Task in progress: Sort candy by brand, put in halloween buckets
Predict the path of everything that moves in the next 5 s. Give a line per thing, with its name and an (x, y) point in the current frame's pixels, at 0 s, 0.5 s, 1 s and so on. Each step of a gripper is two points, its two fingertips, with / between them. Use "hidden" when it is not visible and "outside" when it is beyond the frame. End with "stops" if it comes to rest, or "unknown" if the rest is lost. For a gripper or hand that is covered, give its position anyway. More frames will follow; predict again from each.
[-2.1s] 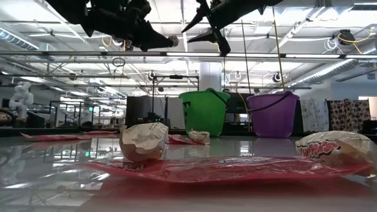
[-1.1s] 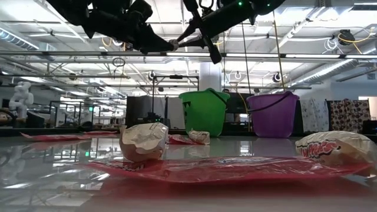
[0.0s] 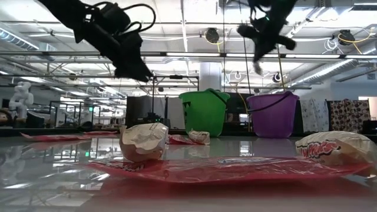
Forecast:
beige Whoppers candy packet: (257, 68) (275, 90) hidden hidden hidden hidden hidden hidden hidden hidden hidden
beige Whoppers candy packet: (338, 151) (338, 151) (338, 151) (338, 151) (338, 151) (338, 151) (337, 150) (336, 150) (333, 148) (327, 146) (303, 130)
robot's left gripper: (148, 80)/(152, 75) (151, 76)/(154, 69) (148, 80)/(151, 73) (150, 77)/(153, 70) (151, 76)/(152, 69) (152, 75)/(152, 68) stops
robot's right gripper: (253, 62)/(253, 62) (270, 85)/(271, 85) (266, 86)/(269, 85) (237, 67)/(238, 68) (241, 24)/(241, 27) (282, 64)/(280, 70) (322, 91)/(294, 105) (347, 113)/(306, 121) (354, 147)/(302, 145) (343, 146)/(303, 144) (313, 141)/(311, 141)

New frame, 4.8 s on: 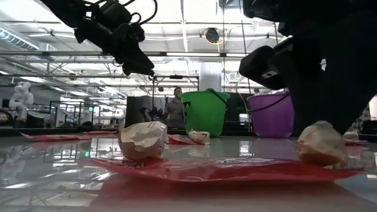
beige Whoppers candy packet: (322, 145) (274, 108) (224, 63) (240, 81) (255, 88) hidden hidden hidden hidden hidden hidden
robot's left gripper: (154, 73)/(153, 66) (154, 73)/(153, 66) (154, 73)/(153, 66) (149, 78)/(150, 71) (146, 83)/(149, 75) (150, 79)/(154, 72) (150, 79)/(154, 72) (148, 81)/(151, 75) (144, 85)/(145, 79) stops
robot's right gripper: (322, 144)/(307, 143) (291, 108)/(291, 108) (237, 63)/(237, 63) (248, 80)/(248, 80) (272, 88)/(272, 88) (271, 88)/(273, 88) (249, 80)/(253, 82) (210, 60)/(214, 65) (186, 100)/(192, 103) (187, 128)/(194, 130) (190, 129)/(190, 129)

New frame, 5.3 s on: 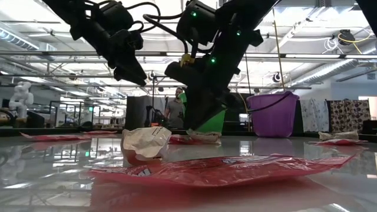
beige Whoppers candy packet: (204, 137) (205, 137) (218, 113) (247, 77) (279, 74) (279, 86) hidden hidden hidden hidden hidden
robot's left gripper: (145, 84)/(146, 78) (149, 81)/(149, 75) (149, 81)/(149, 75) (152, 77)/(153, 71) (154, 75)/(156, 69) (151, 79)/(156, 72) (150, 80)/(158, 71) (155, 74)/(161, 63) (142, 70)/(140, 57) (135, 63)/(129, 47) (135, 62)/(128, 47)
robot's right gripper: (186, 128)/(191, 129) (190, 138)/(197, 139) (192, 116)/(192, 116) (244, 61)/(244, 61) (271, 69)/(271, 69) (267, 84)/(269, 82) (255, 87)/(258, 86) (256, 70)/(260, 70) (257, 57)/(262, 60) (176, 11)/(179, 27) (138, 95)/(142, 106)

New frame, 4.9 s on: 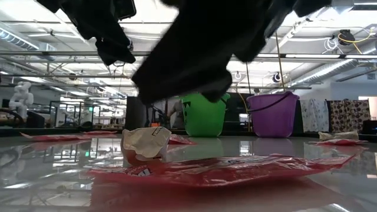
beige Whoppers candy packet: (145, 145) (145, 145) (145, 145) (142, 146) (151, 129) (214, 79) (243, 51) (264, 62) (279, 82) hidden hidden
robot's left gripper: (134, 62)/(128, 46) (136, 63)/(129, 48) (135, 66)/(129, 52) (135, 66)/(129, 52) (135, 65)/(129, 52) (142, 65)/(138, 52) (149, 63)/(149, 53) (155, 59)/(159, 48) (154, 60)/(160, 48) (153, 60)/(161, 49) (154, 61)/(160, 52)
robot's right gripper: (138, 84)/(142, 97) (139, 107)/(143, 113) (143, 120)/(147, 126) (150, 152)/(155, 156) (157, 135)/(157, 135) (210, 68)/(210, 68) (245, 42)/(245, 42) (269, 59)/(269, 59) (280, 82)/(280, 82) (280, 85)/(283, 84) (280, 75)/(288, 77)

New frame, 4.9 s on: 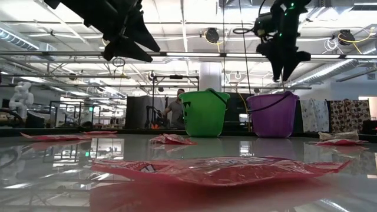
beige Whoppers candy packet: (339, 137) (339, 137) (339, 137) (334, 136) (324, 136) (302, 120) (281, 103) hidden hidden hidden hidden
robot's left gripper: (153, 60)/(160, 51) (153, 69)/(161, 63) (180, 72)/(185, 65) (189, 109)/(197, 105) (189, 112)/(196, 109) (189, 112)/(196, 109) (189, 112)/(196, 109) (189, 112)/(196, 109) (194, 108)/(202, 98) (189, 114)/(199, 99) (174, 110)/(179, 105)
robot's right gripper: (277, 79)/(284, 81) (296, 71)/(304, 75) (310, 118)/(319, 120) (320, 132)/(330, 133) (316, 131)/(317, 131) (273, 69)/(273, 70) (267, 79)/(267, 79) (265, 92)/(265, 92) (263, 86)/(267, 87) (244, 54)/(247, 58) (243, 46)/(245, 51)

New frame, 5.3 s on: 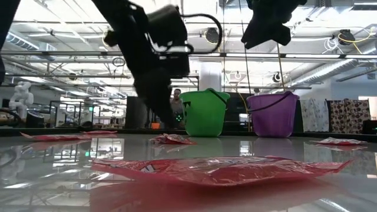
red Twizzlers candy packet: (176, 139) (178, 137) (183, 137) (186, 138) (184, 139) (172, 110) (153, 61) hidden hidden hidden hidden
red Twizzlers candy packet: (171, 140) (172, 140) (170, 140) (170, 140) (165, 140) (161, 140) stops
robot's left gripper: (174, 127)/(174, 129) (177, 141)/(175, 143) (189, 105)/(188, 105) (190, 116)/(191, 116) (188, 141)/(189, 142) (199, 129)/(199, 128) (162, 40)/(162, 40) outside outside outside outside
robot's right gripper: (243, 44)/(246, 49) (245, 40)/(248, 46) (244, 42)/(247, 46) (244, 43)/(246, 47) (245, 45)/(248, 49) (245, 45)/(248, 49) (246, 46)/(248, 50) (241, 34)/(242, 39) outside outside outside

